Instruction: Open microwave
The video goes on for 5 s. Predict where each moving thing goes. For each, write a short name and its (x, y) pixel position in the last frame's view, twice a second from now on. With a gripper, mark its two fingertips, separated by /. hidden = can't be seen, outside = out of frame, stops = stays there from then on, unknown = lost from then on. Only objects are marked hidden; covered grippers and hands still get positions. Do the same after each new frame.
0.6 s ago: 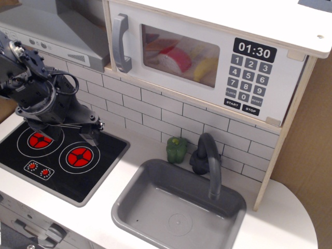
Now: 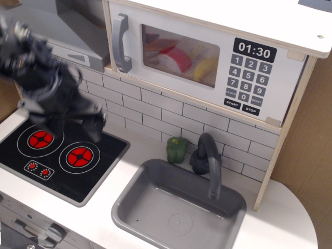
white microwave door: (200, 63) (200, 63) (200, 63) (200, 63) (200, 63) (199, 64) (197, 67) (195, 71) (192, 74) stops
black robot gripper: (56, 137)/(96, 142) (75, 109)/(115, 111) (94, 80)/(133, 80) (103, 62)/(137, 61) (106, 58)/(126, 59) (104, 62)/(120, 63) (72, 79)/(97, 80) (40, 97)/(74, 97) (8, 114)/(51, 114) (40, 76)/(80, 71) (58, 66)/(98, 60)

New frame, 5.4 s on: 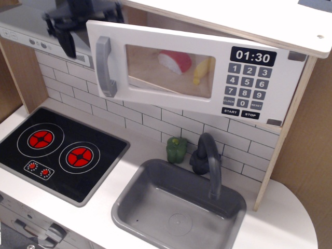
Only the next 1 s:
white microwave door: (192, 74) (188, 91) (190, 116)
black robot gripper: (73, 58)/(113, 52) (64, 90)/(105, 86) (70, 132)/(112, 132)

